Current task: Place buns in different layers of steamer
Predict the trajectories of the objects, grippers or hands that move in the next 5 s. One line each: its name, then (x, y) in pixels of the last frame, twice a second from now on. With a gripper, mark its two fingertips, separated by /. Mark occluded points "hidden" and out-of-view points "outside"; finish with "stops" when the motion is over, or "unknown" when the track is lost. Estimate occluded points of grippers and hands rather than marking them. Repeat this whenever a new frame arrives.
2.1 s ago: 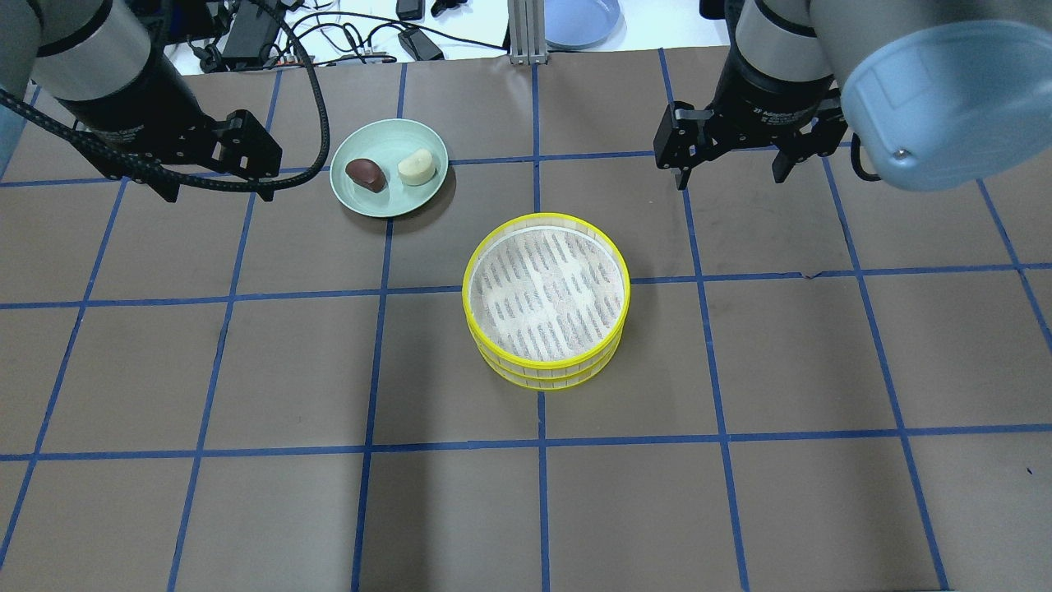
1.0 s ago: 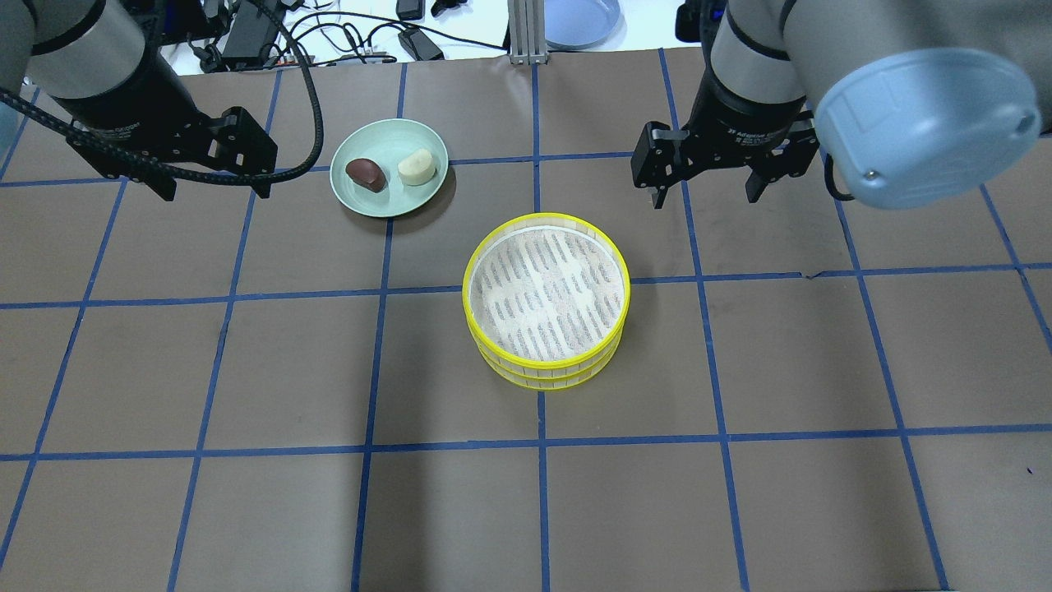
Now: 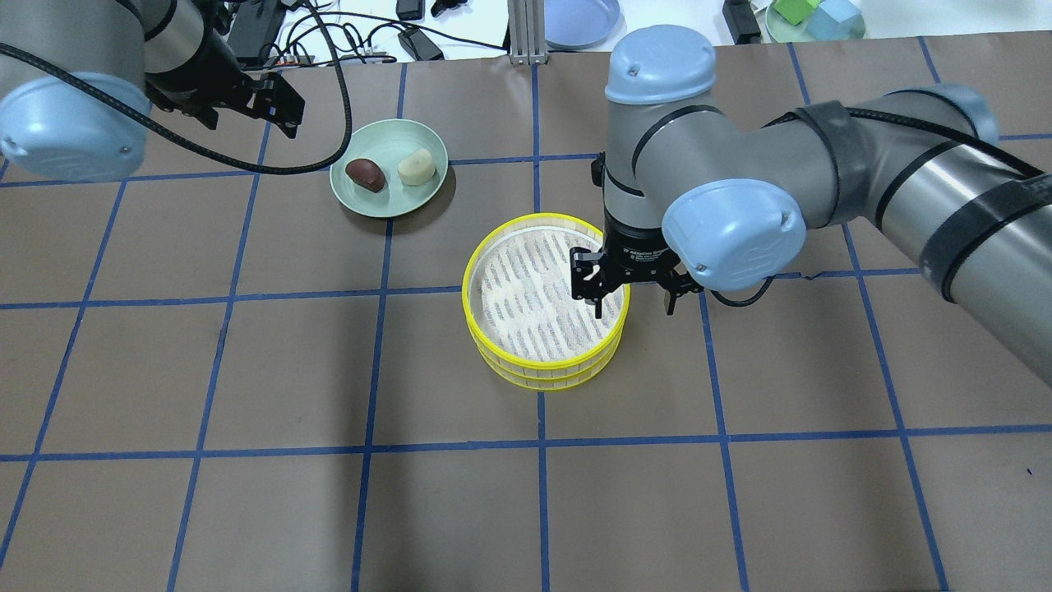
yellow-rimmed steamer tray: (546, 294) (546, 294) (548, 295) (551, 297) (602, 291) (727, 273) (773, 270) (776, 270) (775, 273) (772, 280) (743, 283)
white bun: (418, 166) (418, 166) (417, 167) (415, 168) (414, 170) (413, 171) (413, 160) (440, 162) (469, 201) (506, 307) (512, 364)
robot's left gripper: (233, 116)/(302, 126) (316, 109)/(368, 123) (366, 124)/(409, 137) (394, 143)/(423, 151) (399, 153)/(427, 160) (409, 162)/(422, 165) (408, 145)/(411, 146) (443, 156)/(446, 156) (483, 232)/(486, 231) (508, 281)/(512, 279) (488, 300)/(529, 274)
robot's right gripper: (596, 316)/(659, 315) (590, 316)/(645, 315) (613, 320)/(621, 320) (616, 312)/(622, 312) (664, 276)/(671, 276) (808, 253)/(815, 251) (864, 247)/(872, 245) (866, 249)/(874, 247) (865, 252)/(873, 250) (862, 257)/(869, 256) (850, 267)/(857, 266)

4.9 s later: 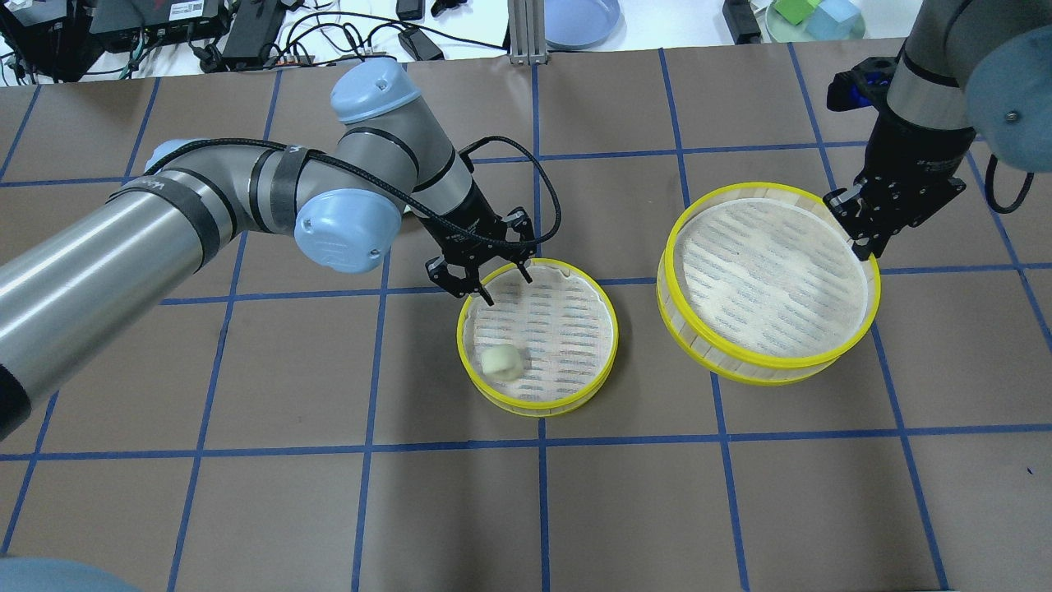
yellow-rimmed steamer tray: (768, 283) (683, 282) (598, 290) (544, 306) (536, 313) (540, 318) stops
white bun: (501, 360) (536, 372) hidden hidden hidden hidden hidden hidden hidden hidden hidden
brown bun: hidden (365, 174) (365, 174) (365, 174) (365, 174) (365, 174) (362, 173) (365, 164) (381, 156) (441, 186) (517, 253)
robot's left gripper: (497, 298)/(525, 281) (459, 269)/(514, 236) (393, 192)/(451, 179) (351, 150)/(406, 153) (349, 149)/(396, 162) (347, 156)/(389, 175) (360, 172)/(381, 181) (367, 162)/(378, 165) (386, 158)/(396, 158) (452, 191)/(463, 186) (518, 267)/(530, 260)
robot's right gripper: (857, 262)/(865, 261) (789, 274)/(797, 273) (675, 288)/(682, 289) (620, 307)/(627, 307) (613, 314)/(619, 313) (621, 314)/(627, 314) (613, 318)/(619, 318) (609, 314)/(624, 313) (591, 190)/(664, 189) (646, 131)/(734, 131) (684, 174)/(770, 173)

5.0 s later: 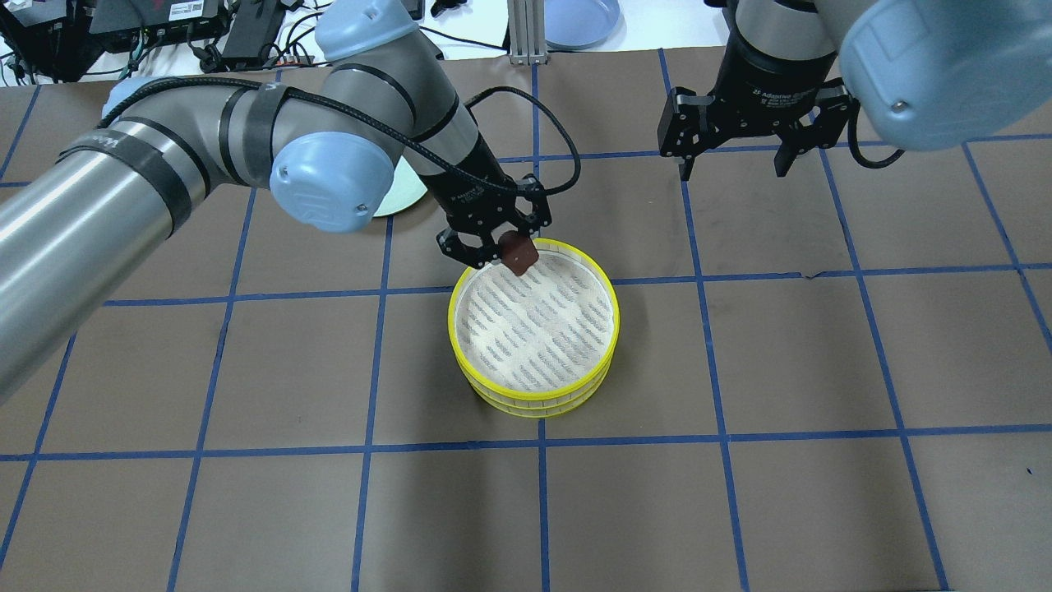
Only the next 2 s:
brown bun: (516, 252) (546, 311) (565, 352) stops
robot's left gripper: (517, 265)/(529, 258) (515, 319)/(552, 296) (448, 279)/(508, 243) (272, 198)/(347, 184) (187, 174)/(273, 172)

